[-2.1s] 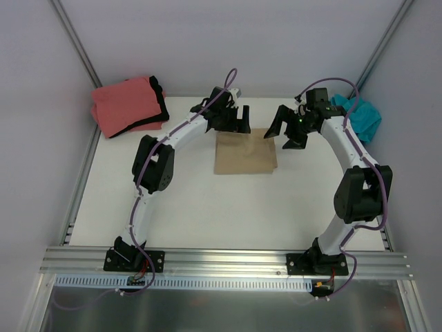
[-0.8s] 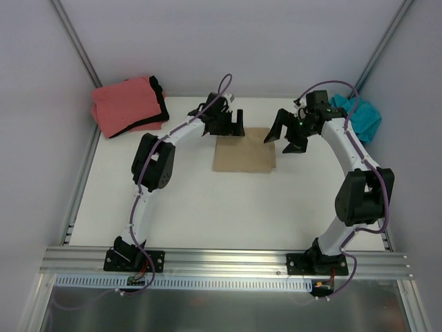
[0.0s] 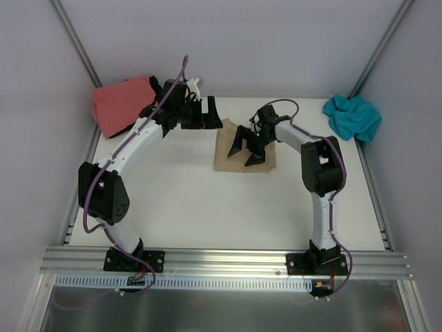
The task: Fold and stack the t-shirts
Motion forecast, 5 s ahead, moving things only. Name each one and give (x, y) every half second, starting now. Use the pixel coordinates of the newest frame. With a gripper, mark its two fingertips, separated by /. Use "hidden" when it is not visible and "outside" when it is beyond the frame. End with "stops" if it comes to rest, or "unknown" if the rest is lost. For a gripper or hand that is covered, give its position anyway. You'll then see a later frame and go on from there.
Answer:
tan folded t-shirt: (244, 149) (255, 147) (262, 149) (262, 149) (262, 149) (262, 149) (262, 149) (262, 149) (262, 148) stops
robot's left gripper: (202, 125)/(222, 125) (197, 121)/(217, 121) (199, 122)/(219, 122) (203, 143)/(221, 140) (204, 138)/(222, 135) (205, 137)/(222, 135) (206, 139)/(223, 136) (203, 138)/(220, 135) (200, 137)/(217, 134) (204, 156)/(218, 148) (226, 163)/(234, 149)
robot's right gripper: (229, 156)/(245, 165) (250, 154)/(268, 162) (257, 150)/(275, 158) (251, 170)/(273, 171) (251, 179)/(273, 175) (247, 180)/(266, 167) (246, 182)/(265, 169) (248, 181)/(261, 173) (256, 175)/(256, 174) (253, 169)/(254, 169) (254, 165)/(254, 165)

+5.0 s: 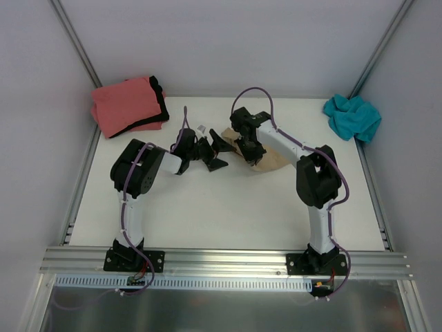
tan folded t-shirt: (263, 145) (263, 145) (262, 145) (262, 145) (261, 146) (251, 147) (223, 137) (214, 141) (214, 147) (214, 154) (214, 154)
robot's left gripper: (228, 162)/(236, 148) (237, 153)/(244, 139) (239, 156)/(247, 142) (237, 159)/(247, 146) (243, 147)/(244, 146) (237, 149)/(237, 148) (208, 130)/(209, 130) (197, 138)/(198, 138) (197, 151)/(198, 151) (195, 166)/(204, 163) (180, 170)/(191, 166)
robot's right gripper: (253, 165)/(254, 165) (252, 164)/(252, 163) (250, 163)/(250, 162) (249, 162)/(250, 162) (248, 162)/(249, 162) (238, 165)/(260, 157) (249, 143)/(273, 137) (262, 151)/(287, 147) (263, 150)/(289, 146) (261, 151)/(285, 146) (258, 149)/(282, 145)

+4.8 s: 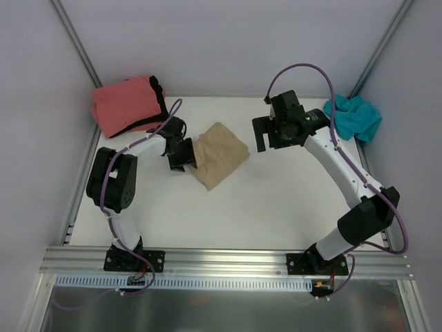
robot's left gripper: (185, 170)/(196, 166) (183, 169)/(192, 165) (183, 178)/(190, 172) (179, 179)/(184, 169) (189, 172)/(191, 162) (185, 164)/(188, 155) (182, 158)/(185, 149) (183, 158)/(185, 149) (187, 159)/(189, 150) (188, 158)/(191, 150) (186, 166)/(189, 158)
robot's right gripper: (259, 148)/(284, 144) (257, 150)/(281, 145) (256, 151)/(280, 146) (253, 159)/(276, 154) (251, 161)/(273, 156) (250, 162)/(272, 157) stops

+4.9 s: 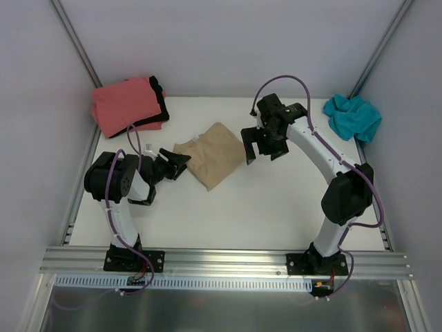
tan folded t-shirt: (214, 154) (214, 154) (214, 154) (211, 146) (209, 140) (206, 138) (195, 133) (186, 127) (169, 115) (161, 100) (145, 91)
robot's left gripper: (187, 164)/(190, 156) (187, 161)/(190, 153) (191, 158)/(191, 157) (192, 151)/(192, 150) (190, 120)/(191, 120) (186, 126)/(187, 126) (177, 122)/(177, 122) (174, 105)/(175, 106) (153, 95)/(153, 95) (158, 78)/(159, 78) (124, 76)/(125, 76)
robot's right gripper: (249, 163)/(271, 159) (248, 163)/(270, 159) (248, 163)/(270, 159) (248, 163)/(271, 160) (246, 160)/(269, 157) (252, 160)/(274, 158) (254, 159)/(276, 158) (256, 158)/(278, 158) (259, 163)/(281, 163) (260, 166)/(283, 166) (260, 161)/(283, 162)

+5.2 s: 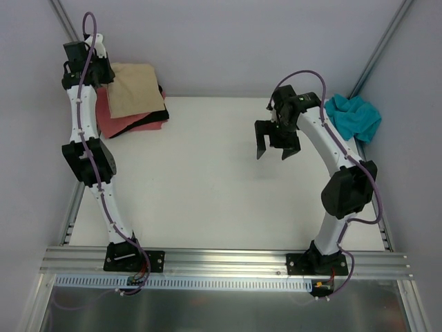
robot's left gripper: (113, 74)/(114, 74) (114, 79)/(115, 79) (103, 80)/(104, 80) (92, 82)/(111, 77) (156, 82)/(172, 77) (151, 112)/(175, 113) (143, 119)/(170, 123) (143, 123)/(169, 127) (143, 122)/(169, 125) (142, 121)/(169, 125) (127, 103)/(153, 106)
robot's right gripper: (258, 158)/(282, 158) (256, 159)/(280, 159) (251, 154)/(275, 155) (248, 153)/(271, 153) (248, 132)/(272, 132) (273, 133)/(299, 132) (276, 139)/(302, 138) stops

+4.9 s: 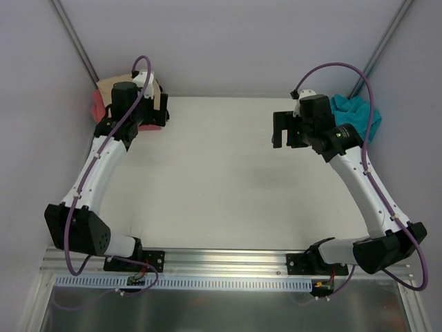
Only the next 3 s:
robot's left gripper: (137, 107)/(163, 112) (101, 76)/(128, 76) (94, 85)/(118, 81) (91, 86)/(115, 80) (93, 86)/(116, 80) (138, 112)/(160, 109) (153, 128)/(176, 129)
robot's right gripper: (273, 139)/(300, 138) (277, 145)/(303, 143) (276, 149)/(302, 147) (274, 148)/(300, 145) (274, 148)/(300, 145) (272, 145)/(298, 143) (278, 142)/(304, 142)

